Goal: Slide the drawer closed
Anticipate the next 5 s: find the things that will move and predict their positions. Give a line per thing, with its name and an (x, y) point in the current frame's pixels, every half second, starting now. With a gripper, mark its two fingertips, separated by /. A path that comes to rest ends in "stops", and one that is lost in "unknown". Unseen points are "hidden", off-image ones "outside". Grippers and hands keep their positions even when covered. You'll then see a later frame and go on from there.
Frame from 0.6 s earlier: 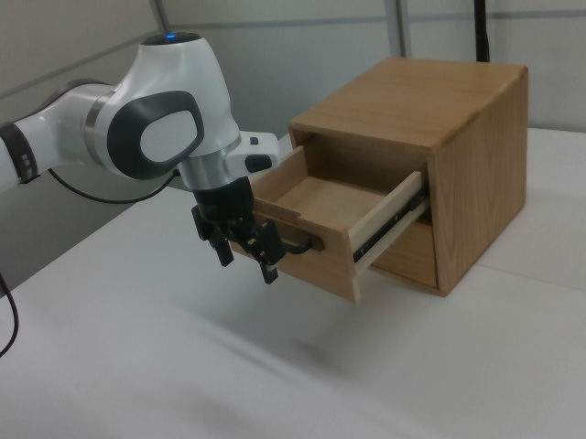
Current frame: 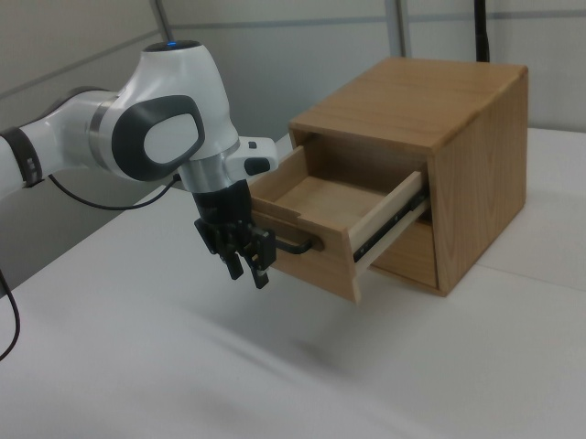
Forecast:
wooden drawer with black handle: (333, 214) (337, 211) (341, 209) (344, 206) (357, 194) (370, 181) (379, 170) (381, 167) (383, 164) stops
gripper: (266, 284)/(240, 276) (246, 282)/(244, 281) (261, 278)/(260, 278) (285, 267)/(284, 267) (308, 249)/(307, 249) (334, 222)/(333, 222) (359, 201)/(359, 201) (370, 196)/(370, 196) (365, 207)/(365, 207) (318, 242)/(318, 242) (278, 253)/(278, 253)

